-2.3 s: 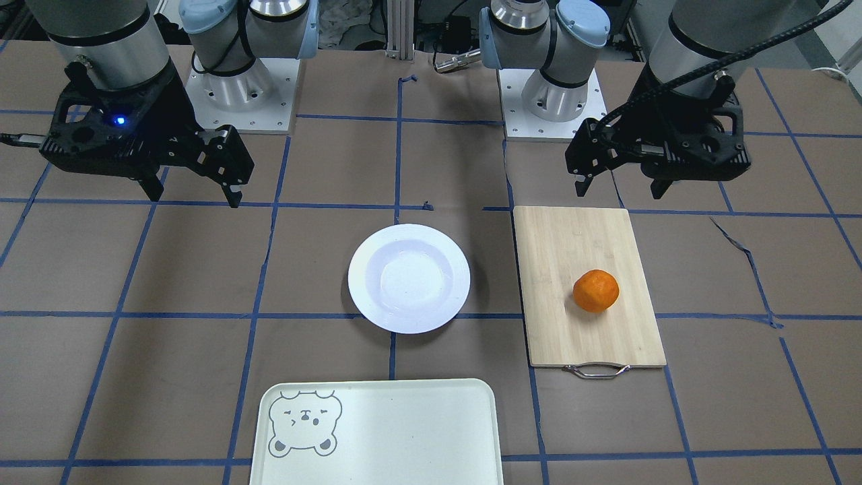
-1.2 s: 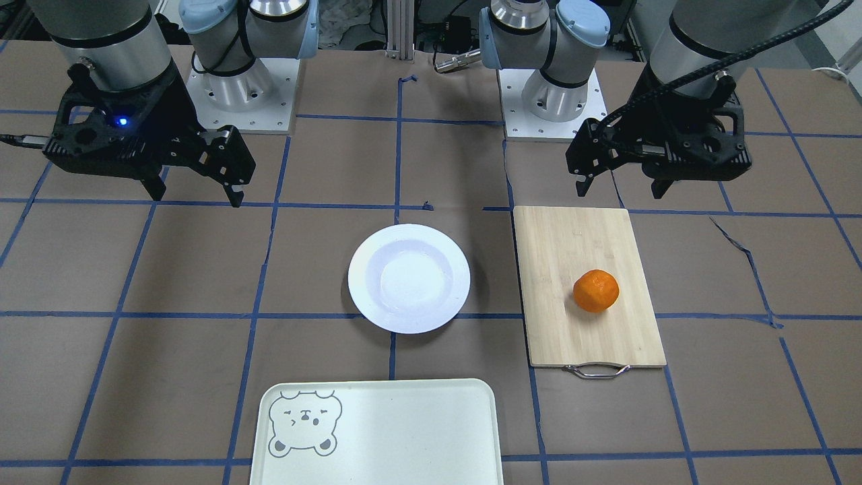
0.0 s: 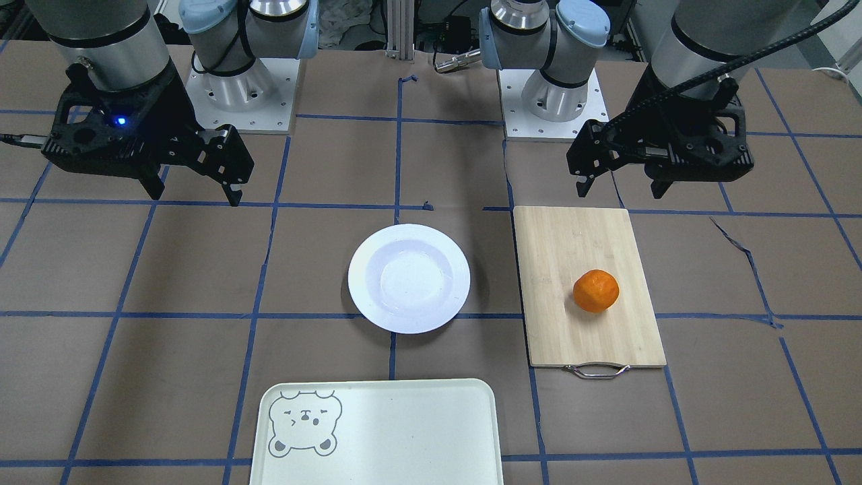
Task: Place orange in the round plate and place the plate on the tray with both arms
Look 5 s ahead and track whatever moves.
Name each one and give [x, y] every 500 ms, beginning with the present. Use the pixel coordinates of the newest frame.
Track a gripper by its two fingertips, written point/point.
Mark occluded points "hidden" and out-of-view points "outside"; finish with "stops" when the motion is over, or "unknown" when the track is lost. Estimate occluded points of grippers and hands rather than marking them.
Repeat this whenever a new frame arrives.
orange: [595, 291] [595, 291] [595, 291] [595, 291] [595, 291] [595, 291] [595, 291] [595, 291] [596, 288] [588, 291] [572, 298]
robot's left gripper: [650, 193]/[583, 192] [647, 197]/[581, 196] [638, 216]/[578, 217] [636, 240]/[584, 246] [637, 258]/[591, 266] [632, 275]/[588, 285] [627, 281]/[585, 292] [629, 281]/[588, 294] [626, 277]/[584, 291] [618, 274]/[578, 288] [615, 277]/[579, 289]

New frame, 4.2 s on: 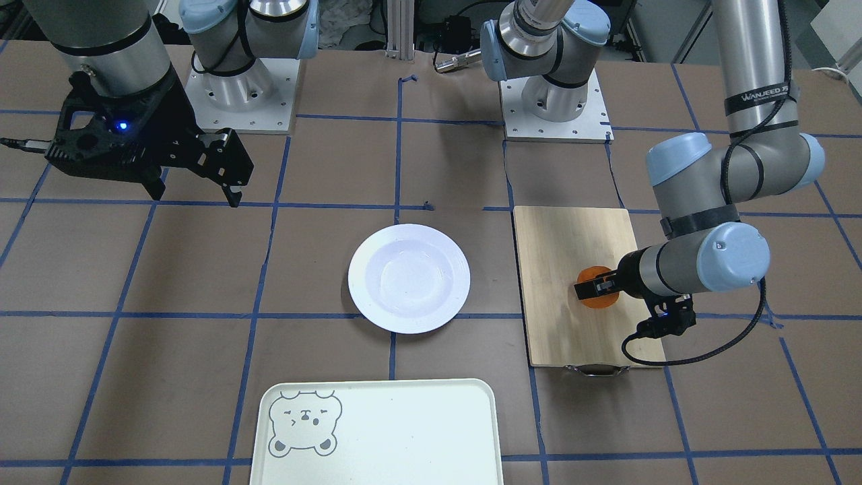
orange: [597, 287] [580, 294] [564, 301] [547, 308] [466, 290] [428, 277] [419, 268] [410, 260] stops
robot's left gripper: [620, 274]/[580, 288] [617, 275]/[577, 288] [617, 278]/[585, 292] [563, 293]/[531, 312] [468, 277]/[435, 295] [433, 258]/[399, 275] [469, 266]/[423, 286] [597, 290]/[546, 306] [664, 274]/[611, 291] [684, 250]/[628, 268] [678, 233]/[620, 249]
robot's right gripper: [233, 201]/[163, 194] [233, 201]/[163, 194] [234, 201]/[164, 194] [234, 201]/[164, 194] [234, 202]/[164, 194] [233, 202]/[163, 194] [234, 202]/[165, 195] [272, 224]/[209, 221] [327, 258]/[277, 258] [366, 266]/[324, 267] [380, 271]/[340, 273]

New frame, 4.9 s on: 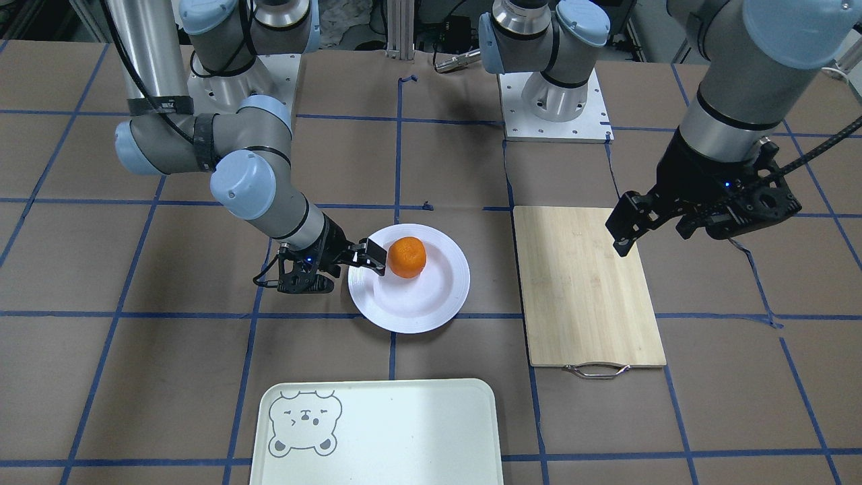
orange: [407, 256] [409, 256] [410, 256] [412, 256] [413, 275] [413, 295] [403, 373] [396, 429] [394, 433] stops
white round plate: [409, 278] [411, 278] [412, 278] [413, 278] [406, 294] [399, 312] [383, 384] [373, 436] [373, 441] stops
robot's left gripper: [678, 235]/[621, 251] [675, 225]/[616, 236] [673, 222]/[614, 233] [672, 221]/[613, 232] [660, 223]/[601, 233] [641, 219]/[580, 224] [642, 214]/[580, 219] stops
robot's right gripper: [380, 270]/[339, 272] [384, 272]/[345, 274] [388, 274]/[355, 275] [383, 276]/[366, 277] [378, 279]/[373, 279] [362, 300]/[359, 300] [349, 368]/[346, 368] [327, 437]/[324, 436] [328, 430]/[325, 429] [331, 440]/[307, 430] [281, 419]/[223, 410]

